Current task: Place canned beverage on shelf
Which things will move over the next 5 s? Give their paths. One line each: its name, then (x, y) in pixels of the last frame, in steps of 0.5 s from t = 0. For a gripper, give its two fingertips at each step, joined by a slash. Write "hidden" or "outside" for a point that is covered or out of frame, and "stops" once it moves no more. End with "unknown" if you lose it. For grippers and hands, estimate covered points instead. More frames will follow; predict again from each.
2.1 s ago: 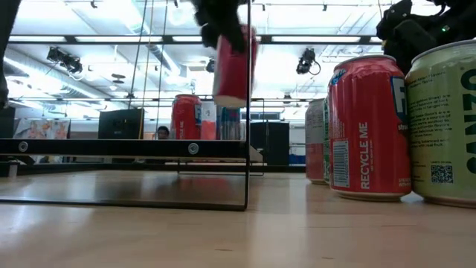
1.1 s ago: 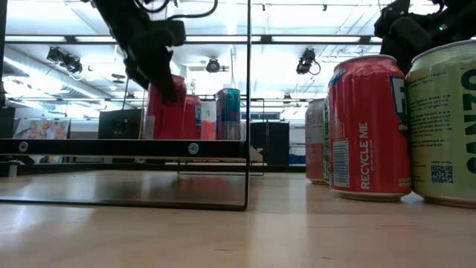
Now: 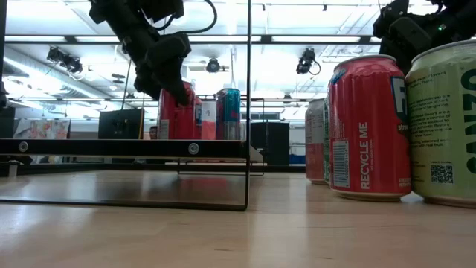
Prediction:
white and pink Spindrift can: (326, 141) (326, 141) (326, 141) (326, 141) (326, 141) (326, 141) (326, 141) (316, 141) (301, 141) stops
robot's left gripper: (179, 111)/(188, 104) (180, 110)/(189, 102) (178, 108)/(185, 102) (174, 106)/(179, 102) (198, 54)/(204, 45) (239, 67)/(243, 51) (265, 70)/(277, 55) (285, 90)/(304, 78) (287, 89)/(307, 74) (298, 87)/(312, 79) (301, 110)/(317, 99)
robot's right gripper: (353, 86)/(356, 96) (353, 86)/(356, 96) (352, 85)/(356, 96) (352, 85)/(356, 95) (352, 85)/(355, 95) (351, 83)/(353, 93) (366, 107)/(358, 112) (344, 132)/(340, 131) (323, 135)/(322, 136) (346, 116)/(343, 120) (350, 118)/(346, 122)

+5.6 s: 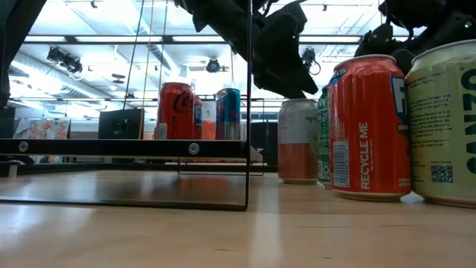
white and pink Spindrift can: (299, 141) (300, 141) (298, 131) (273, 89) (235, 97) (223, 113) (223, 114) (225, 112) (224, 111) (228, 118) (228, 118)
robot's left gripper: (306, 101)/(316, 93) (301, 127)/(310, 126) (303, 122)/(311, 121) (273, 72)/(278, 63) (246, 80)/(249, 74) (232, 103)/(236, 103) (228, 100)/(237, 98) (228, 100)/(238, 97) (227, 100)/(237, 97) (226, 105)/(238, 101) (234, 85)/(245, 81)

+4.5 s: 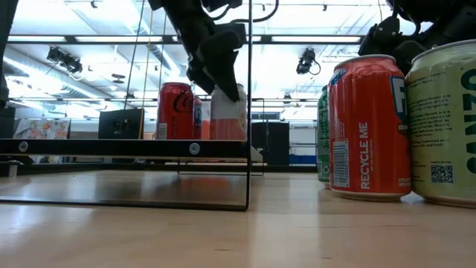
green Sprite can: (344, 136) (344, 136) (341, 136) (338, 136) (321, 137) (316, 138) (316, 138) (313, 138) (291, 105) (256, 73) (194, 76)
robot's left gripper: (226, 105)/(238, 101) (234, 85)/(245, 81) (259, 52)/(270, 39) (296, 69)/(313, 49) (298, 79)/(316, 60) (303, 89)/(331, 73) (311, 103)/(342, 94) (304, 118)/(329, 114) (304, 102)/(321, 98) (259, 57)/(266, 44) (207, 61)/(201, 50)
robot's right gripper: (353, 114)/(349, 120) (353, 114)/(349, 120) (384, 116)/(368, 131) (381, 106)/(355, 121) (342, 125)/(334, 129) (350, 123)/(343, 126) (358, 124)/(352, 127) (359, 125)/(353, 128) (361, 125)/(354, 129) stops

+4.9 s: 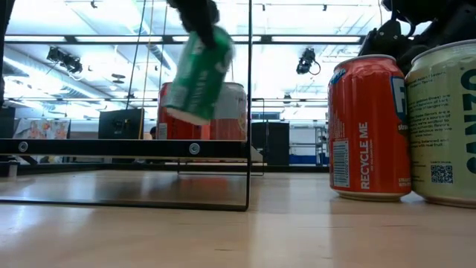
green Sprite can: (199, 75) (173, 79) (162, 86) (155, 109) stops
robot's left gripper: (217, 60)/(213, 48) (194, 62)/(187, 59) (178, 66)/(175, 57) (167, 91)/(165, 82) (167, 92)/(165, 82) (172, 71)/(168, 57) (203, 47)/(201, 25) (240, 38)/(245, 12) (302, 42)/(317, 13) (344, 66)/(372, 36) (360, 78)/(389, 48)
robot's right gripper: (363, 124)/(355, 128) (363, 123)/(355, 127) (360, 120)/(352, 125) (360, 120)/(352, 125) (360, 120)/(352, 125) (360, 120)/(352, 125) (365, 111)/(352, 119) (389, 55)/(364, 74) (413, 68)/(387, 82) (431, 90)/(409, 100) (429, 88)/(407, 98)

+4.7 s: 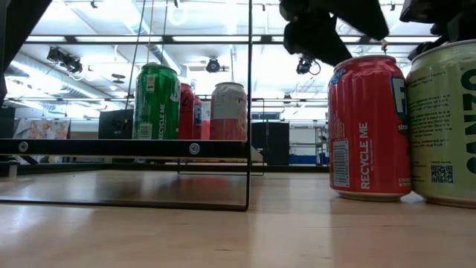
red Fanta can: (370, 128) (370, 128) (356, 112) (342, 97) (282, 59) (259, 70) (244, 83) (230, 87) (221, 99) (220, 109) (221, 111)
robot's left gripper: (355, 69)/(385, 36) (366, 91)/(390, 74) (376, 102)/(392, 94) (347, 79)/(358, 72) (291, 46)/(294, 39) (268, 59)/(268, 58) (259, 64)/(257, 65) (242, 61)/(245, 53) (231, 89)/(232, 83) (226, 94)/(229, 88) (226, 73)/(226, 67)
robot's right gripper: (431, 89)/(409, 99) (429, 87)/(407, 98) (429, 85)/(406, 97) (429, 85)/(406, 97) (428, 80)/(404, 94) (426, 73)/(402, 87) (427, 73)/(401, 86) (427, 72)/(398, 83) (424, 66)/(394, 79) (425, 66)/(395, 79) (429, 65)/(396, 78)

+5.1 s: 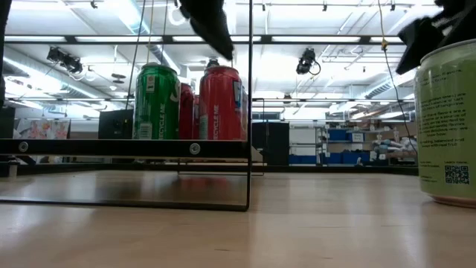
lime green Sanzo can: (463, 124) (463, 124) (463, 124) (414, 130) (375, 133) (342, 134) (316, 135) (316, 135) (306, 136) (300, 136) (300, 136)
robot's left gripper: (232, 61)/(232, 53) (277, 29)/(282, 2) (304, 18)/outside (316, 34)/(330, 1) (313, 47)/(323, 22) (312, 53)/(323, 27) (303, 60)/(328, 30) (301, 58)/(327, 36) (284, 78)/(315, 57) (280, 83)/(307, 67) (303, 63)/(324, 54)
robot's right gripper: (438, 58)/(400, 74) outside/(438, 76) outside (467, 149)/(430, 151) (390, 150)/(363, 137) (348, 153)/(332, 138) (392, 144)/(375, 137) (384, 127)/(366, 127) (344, 160)/(345, 155) (355, 151)/(350, 147) (393, 138)/(383, 133)

